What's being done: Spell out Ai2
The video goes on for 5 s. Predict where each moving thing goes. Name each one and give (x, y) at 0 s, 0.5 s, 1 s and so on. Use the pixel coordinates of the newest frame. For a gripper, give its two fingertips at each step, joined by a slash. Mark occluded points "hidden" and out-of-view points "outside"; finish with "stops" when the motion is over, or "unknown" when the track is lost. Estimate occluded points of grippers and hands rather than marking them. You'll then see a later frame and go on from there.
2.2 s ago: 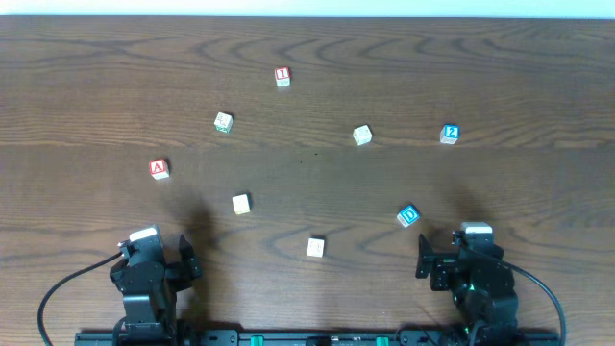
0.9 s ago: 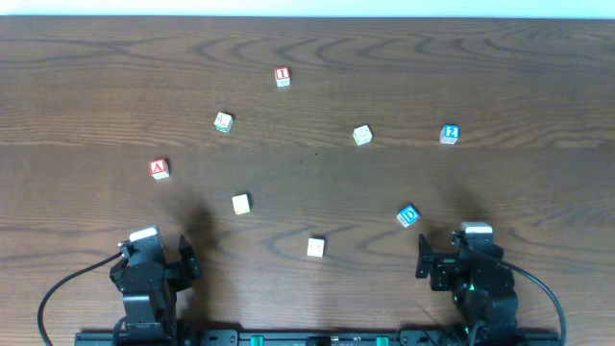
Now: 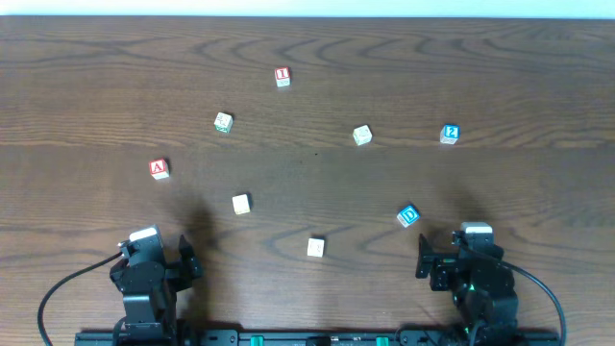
robot's right gripper: (422, 236)/(471, 235) (422, 228)/(471, 228) (400, 222)/(433, 224) (390, 193)/(419, 184) (362, 119)/(396, 119) (295, 45)/(335, 39) (251, 47)/(289, 33) (258, 74)/(292, 58) (263, 83)/(294, 72) (274, 77)/(287, 74) (276, 77)/(285, 74)

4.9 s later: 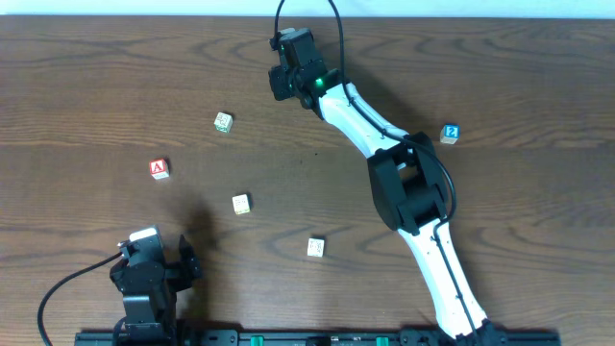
red letter I block: hidden (269, 80) (266, 81) hidden hidden (262, 81) (262, 77) (273, 72) (314, 62) hidden hidden
robot's right gripper: (276, 77)/(285, 74) (276, 69)/(281, 68) (265, 75)/(287, 63) (251, 88)/(277, 68) (255, 96)/(276, 78) (262, 88)/(271, 81) (260, 77)/(268, 71) (268, 81)/(276, 76) (316, 62)/(326, 58) (333, 76)/(343, 72) (315, 142)/(326, 139)

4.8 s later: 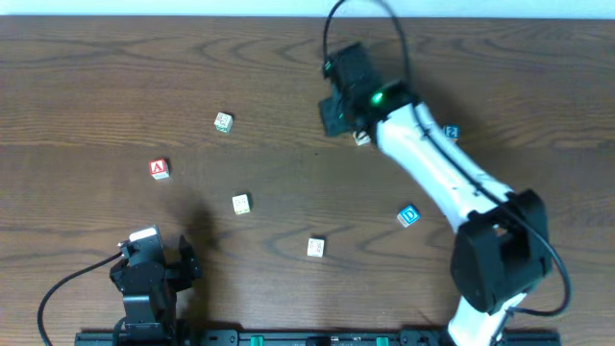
robot's right gripper: (333, 111)/(344, 108) (315, 154)/(326, 153) (311, 150)/(322, 152) (311, 153)/(321, 154) (312, 155)/(322, 156) (312, 155)/(323, 156) (309, 155)/(325, 157) (308, 158)/(324, 160) (304, 156)/(329, 160) (294, 92)/(344, 97) (428, 93)/(479, 104)

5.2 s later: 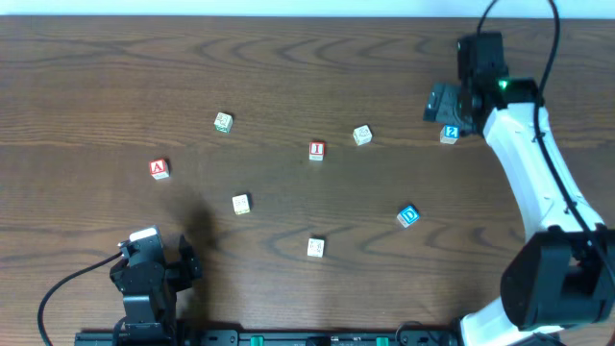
robot's right gripper: (437, 107)/(486, 119) (438, 129)/(482, 140) (431, 130)/(470, 138) (436, 129)/(462, 133) (439, 133)/(456, 136) (441, 133)/(454, 136) (435, 129)/(446, 130) (355, 63)/(368, 62) (317, 142)/(329, 143) (328, 150)/(339, 152) (332, 147)/(343, 149)

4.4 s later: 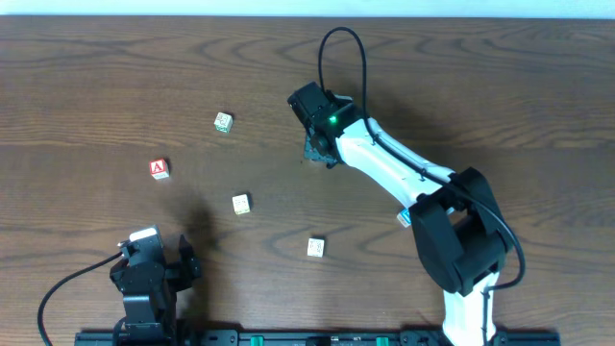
robot's right gripper: (326, 149)/(337, 151) (331, 146)/(342, 148) (329, 148)/(340, 149) (329, 149)/(340, 150) (330, 152)/(340, 153) (329, 153)/(340, 154) (327, 153)/(342, 154) (329, 147)/(345, 149) (347, 134)/(350, 134) (350, 151)/(350, 151) (347, 166)/(347, 166)

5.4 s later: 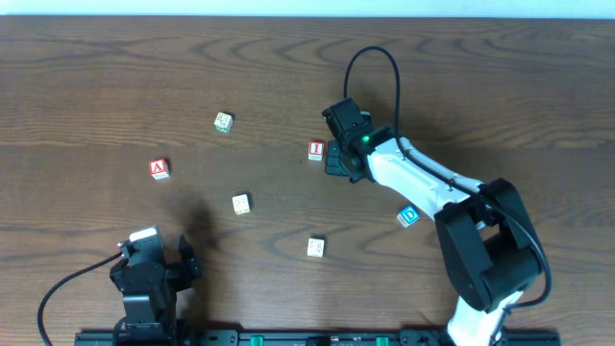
robot's left gripper: (134, 252)/(181, 239) (134, 252)/(181, 239) (134, 252)/(181, 239) (134, 252)/(181, 239) (134, 252)/(181, 239) (134, 252)/(181, 239) (134, 252)/(181, 239) (134, 252)/(181, 239) (144, 245)/(189, 232) (150, 232)/(193, 219) (132, 216)/(177, 197)
robot's right gripper: (344, 164)/(344, 164) (341, 158)/(341, 158) (341, 155)/(341, 155) (341, 152)/(341, 152) (369, 133)/(369, 133) (417, 174)/(417, 174) (406, 182)/(450, 198) (404, 185)/(449, 201) stops

